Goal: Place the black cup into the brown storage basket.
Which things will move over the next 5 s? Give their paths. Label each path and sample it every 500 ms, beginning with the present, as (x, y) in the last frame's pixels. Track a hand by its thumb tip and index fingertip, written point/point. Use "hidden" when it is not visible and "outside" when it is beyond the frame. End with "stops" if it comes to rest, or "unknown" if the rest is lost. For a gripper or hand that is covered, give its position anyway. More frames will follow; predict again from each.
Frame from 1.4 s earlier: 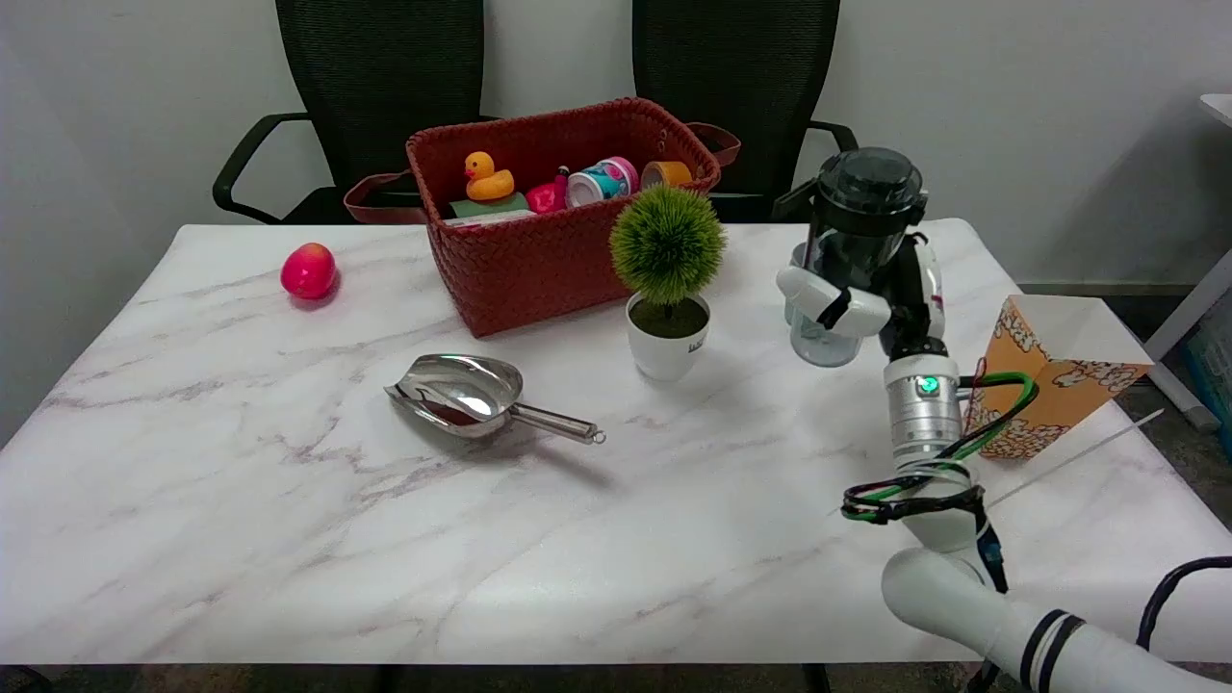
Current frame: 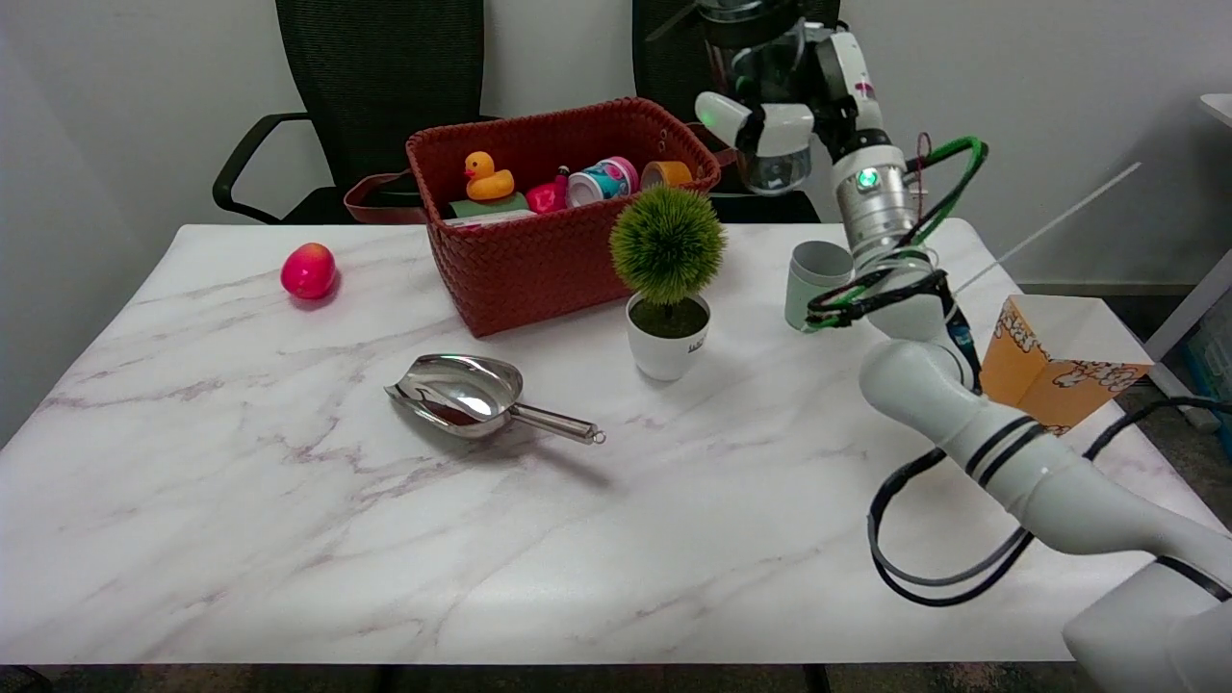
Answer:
black translucent lidded cup: (758, 81) (704, 67) (650, 53) (605, 48) (598, 74) (590, 101) (584, 120) hidden hidden hidden hidden
white five-fingered robot hand: (703, 104)/(741, 54) (655, 96)/(691, 40) (608, 87)/(641, 26) (569, 88)/(599, 21) (567, 124)/(590, 48) (565, 159)/(581, 76) (562, 179)/(573, 94) (560, 209)/(558, 55) (554, 217)/(553, 20) (564, 159)/(593, 6) (630, 95)/(696, 0)

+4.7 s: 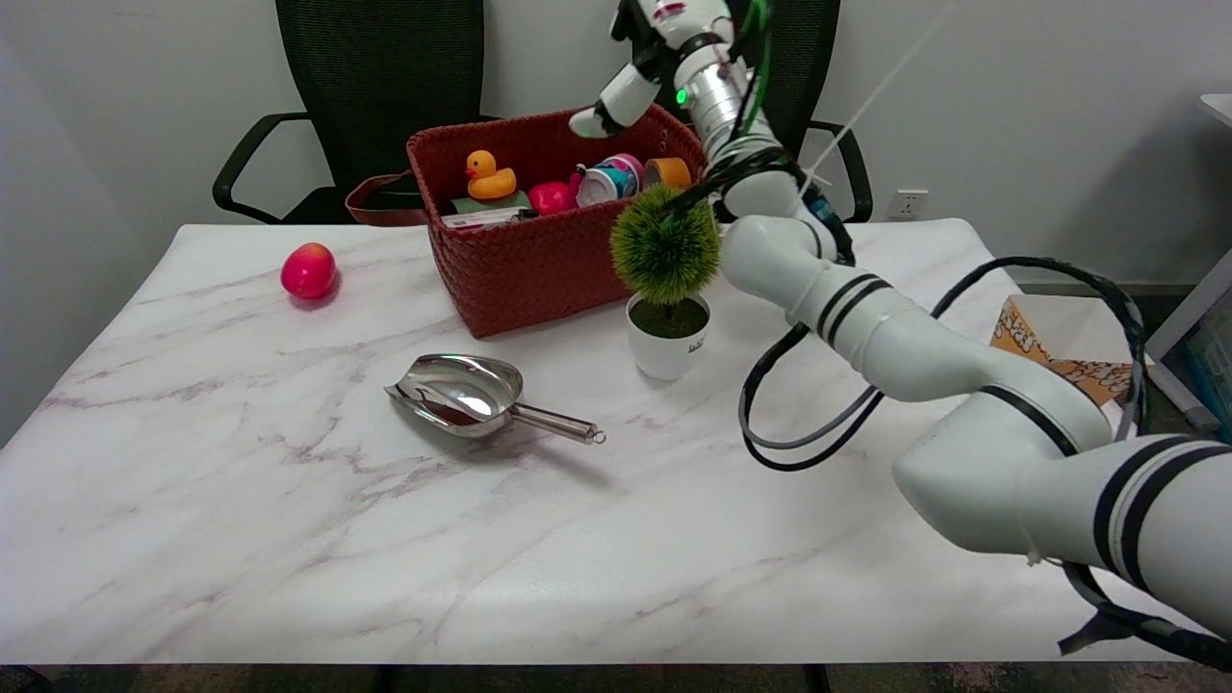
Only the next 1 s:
white five-fingered robot hand: (574, 125)/(618, 0) (668, 75)/(748, 0) (763, 95)/(851, 3)

